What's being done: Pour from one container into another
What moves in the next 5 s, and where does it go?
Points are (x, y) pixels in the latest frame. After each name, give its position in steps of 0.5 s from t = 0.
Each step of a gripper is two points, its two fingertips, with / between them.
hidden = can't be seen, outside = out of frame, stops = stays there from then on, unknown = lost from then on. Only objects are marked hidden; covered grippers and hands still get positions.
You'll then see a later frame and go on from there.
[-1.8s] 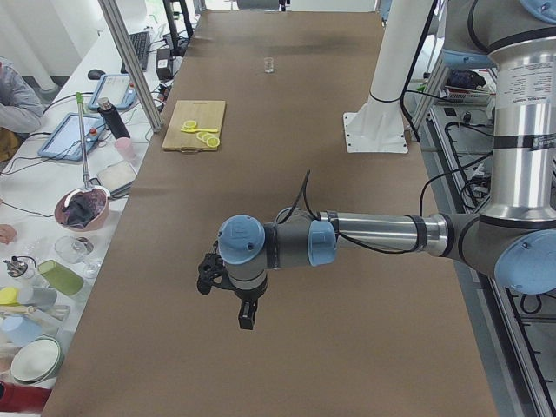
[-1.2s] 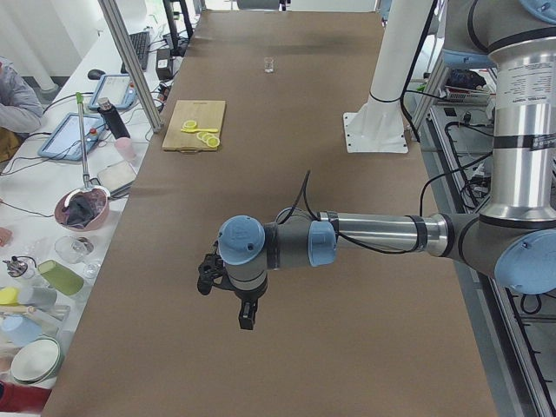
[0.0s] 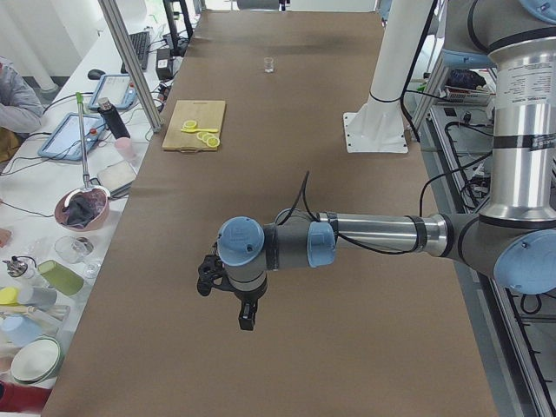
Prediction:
robot's left gripper: (251, 322)/(257, 288) (251, 323)/(257, 289) (251, 323)/(257, 289) (251, 323)/(257, 289) (251, 323)/(257, 289) (251, 324)/(257, 290) (248, 329)/(255, 294) (256, 330)/(261, 295) (260, 331)/(265, 296) (258, 330)/(263, 295) (249, 329)/(257, 295)
robot's right gripper: (286, 13)/(290, 6) (286, 13)/(290, 6) (286, 13)/(290, 6) (286, 13)/(290, 6) (285, 13)/(289, 6) (285, 13)/(289, 6) (285, 12)/(289, 6) (283, 12)/(287, 5) (283, 12)/(287, 6) (279, 13)/(282, 6) (275, 14)/(277, 7)

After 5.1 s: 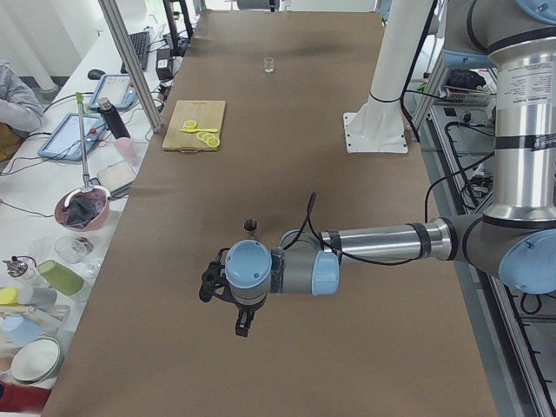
robot's left gripper: (246, 326)/(255, 293) (223, 317)/(240, 287) (208, 292)/(232, 271) (208, 280)/(229, 260) (225, 266)/(241, 245) (255, 257)/(269, 236) (261, 250)/(275, 231) (272, 246)/(283, 228) (262, 252)/(270, 232) (254, 252)/(258, 232) (250, 245)/(255, 225)
robot's right gripper: (275, 14)/(276, 7) (280, 22)/(275, 16) (282, 24)/(274, 21) (286, 29)/(277, 27) (290, 31)/(281, 29) (294, 36)/(282, 34) (288, 43)/(275, 40) (283, 50)/(269, 46) (280, 55)/(265, 51) (277, 57)/(262, 54) (277, 59)/(262, 56)

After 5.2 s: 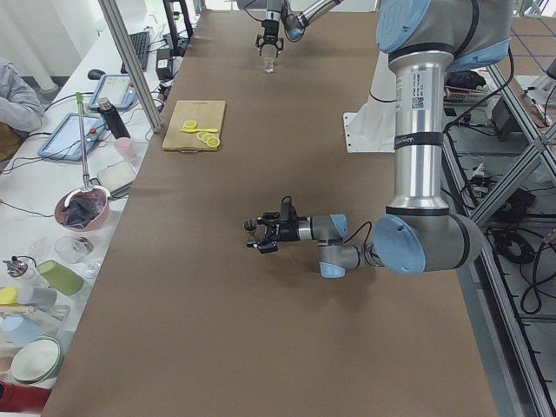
small clear glass cup: (268, 64) (268, 64) (268, 64) (268, 64) (268, 64) (268, 64) (266, 62) (265, 59) (261, 53) (254, 48) (248, 43)
steel jigger: (251, 233) (251, 233) (251, 233) (251, 233) (251, 233) (251, 233) (251, 233) (251, 233) (251, 234) (249, 230) (243, 212)
robot's left gripper: (247, 244)/(251, 224) (245, 244)/(248, 223) (245, 247)/(245, 226) (245, 246)/(244, 226) (246, 245)/(245, 224) (247, 246)/(246, 226) (249, 247)/(247, 226) (249, 248)/(247, 228) (245, 242)/(244, 234) (244, 240)/(244, 235) (235, 222)/(235, 217)
robot's right gripper: (278, 60)/(263, 58) (279, 64)/(264, 62) (277, 66)/(261, 64) (277, 67)/(261, 66) (276, 69)/(263, 68) (275, 70)/(264, 69) (274, 71)/(266, 70) (270, 65)/(262, 64) (266, 59)/(257, 58) (262, 56)/(253, 55) (253, 51)/(244, 49)

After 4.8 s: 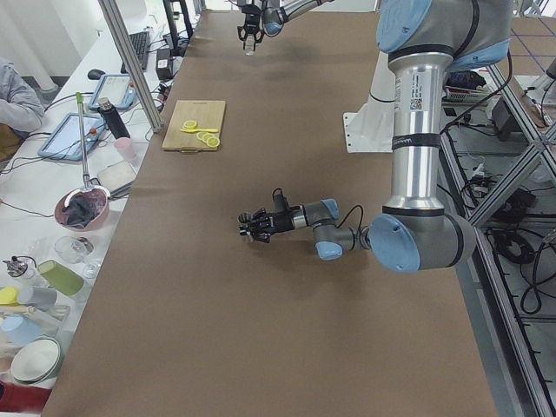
small clear glass cup: (249, 46) (245, 38) (246, 31) (250, 26) (251, 24) (246, 23) (240, 22) (238, 19) (239, 19) (240, 19) (242, 23)
steel jigger: (247, 227) (237, 188) (231, 147) (227, 104) (228, 88) (235, 79) (241, 70) (243, 61) (247, 59) stops
robot's left gripper: (240, 232)/(240, 228) (230, 197)/(231, 193) (220, 140)/(222, 137) (219, 106)/(222, 104) (221, 91)/(224, 89) (229, 81)/(232, 80) (235, 72)/(239, 71) (238, 63)/(241, 62) (243, 59)/(246, 58) (246, 61)/(249, 59) (246, 63)/(249, 62)
robot's right gripper: (256, 53)/(247, 51) (251, 45)/(241, 44) (253, 36)/(243, 35) (258, 32)/(248, 31) (260, 29)/(249, 28) (254, 30)/(243, 28) (250, 29)/(239, 28) (247, 26)/(237, 25) (246, 24)/(235, 23) (250, 25)/(239, 24) (254, 33)/(243, 32)

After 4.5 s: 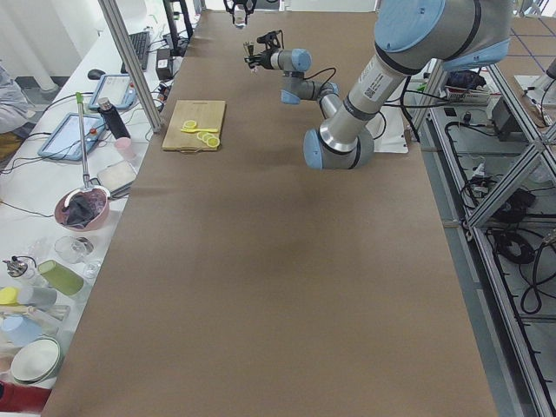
small clear glass cup: (240, 19) (242, 23) (244, 27) (244, 28) (242, 27) (240, 25) (241, 29) (240, 32) (240, 34) stops
robot's right gripper: (250, 25)/(239, 24) (254, 33)/(243, 33) (255, 34)/(244, 34) (256, 34)/(245, 34) (253, 32)/(242, 33) (250, 29)/(239, 31) (251, 30)/(240, 32) (250, 34)/(239, 36) (251, 35)/(240, 38) (253, 35)/(242, 38) (256, 34)/(245, 37)

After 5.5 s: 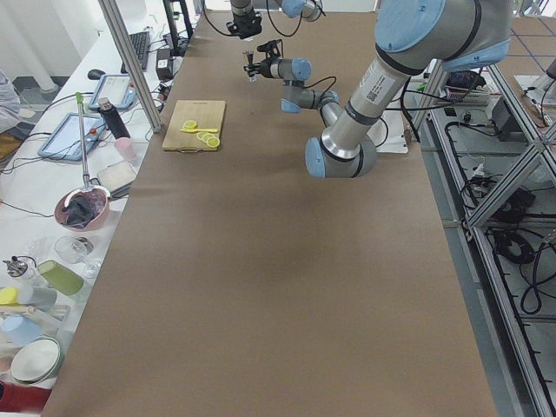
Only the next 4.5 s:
small clear glass cup: (247, 36) (246, 34) (245, 32) (244, 30) (244, 25) (244, 21) (246, 24) (248, 35) (243, 46) (246, 53)
steel jigger: (250, 66) (250, 65) (250, 65) (250, 64) (250, 74) (249, 83) (253, 106) (261, 144) (274, 184) (282, 218)
robot's left gripper: (245, 69)/(249, 68) (245, 68)/(249, 66) (245, 67)/(249, 66) (246, 67)/(249, 66) (245, 72)/(248, 70) (244, 84)/(247, 82) (244, 104)/(248, 103) (253, 144)/(258, 142) (266, 187)/(270, 185) (273, 220)/(277, 216)
robot's right gripper: (257, 34)/(246, 38) (256, 34)/(246, 39) (256, 35)/(246, 39) (254, 31)/(244, 34) (252, 20)/(242, 21) (253, 23)/(243, 23) (255, 31)/(245, 31) (255, 42)/(246, 42) (251, 54)/(242, 53) (253, 60)/(244, 59)

